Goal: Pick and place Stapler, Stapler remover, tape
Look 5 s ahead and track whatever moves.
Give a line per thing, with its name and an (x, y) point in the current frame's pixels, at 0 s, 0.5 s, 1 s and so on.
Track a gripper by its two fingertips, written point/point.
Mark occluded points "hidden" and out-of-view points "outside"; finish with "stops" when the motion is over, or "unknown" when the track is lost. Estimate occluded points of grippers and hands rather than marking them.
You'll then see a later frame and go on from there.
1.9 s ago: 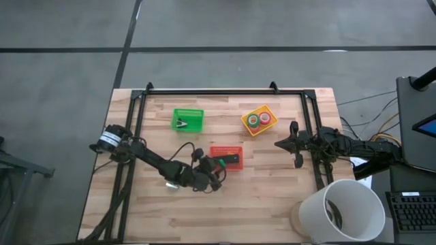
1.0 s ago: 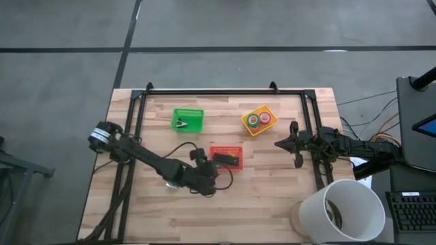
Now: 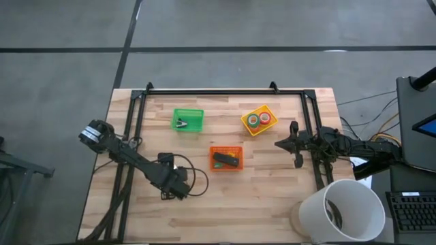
robot's left gripper: (171, 170)/(172, 181) (175, 173)/(175, 183) (175, 176)/(175, 182) (175, 178)/(174, 181) (176, 180)/(176, 180) (183, 162)/(183, 162) (189, 147)/(189, 147) (189, 134)/(189, 134) (187, 126)/(187, 126) (188, 123)/(188, 123) (188, 122)/(189, 124)

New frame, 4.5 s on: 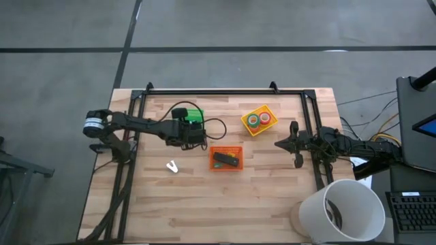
robot's left gripper: (188, 123)/(188, 123) (188, 122)/(189, 124) (182, 136)/(183, 140) (174, 161)/(173, 165) (177, 159)/(176, 163) (176, 160)/(176, 163) (178, 161)/(177, 163) (177, 160)/(177, 163) (174, 160)/(174, 163) (175, 160)/(175, 163) (179, 163)/(178, 163)

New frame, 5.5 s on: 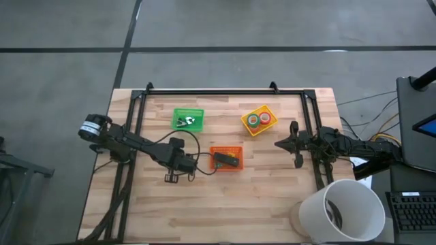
robot's left gripper: (179, 161)/(179, 161) (182, 155)/(182, 155) (182, 154)/(181, 159) (181, 153)/(181, 158) (182, 155)/(182, 157) (185, 155)/(185, 155) (187, 142)/(187, 142) (190, 118)/(190, 118) (190, 118)/(190, 118) (190, 115)/(192, 121) (203, 130)/(203, 130)

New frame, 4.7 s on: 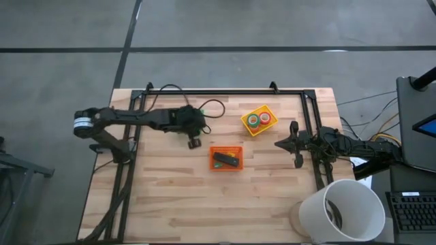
robot's left gripper: (200, 126)/(200, 128) (193, 129)/(193, 129) (178, 131)/(178, 131) (175, 132)/(175, 133) (177, 138)/(177, 139) stops

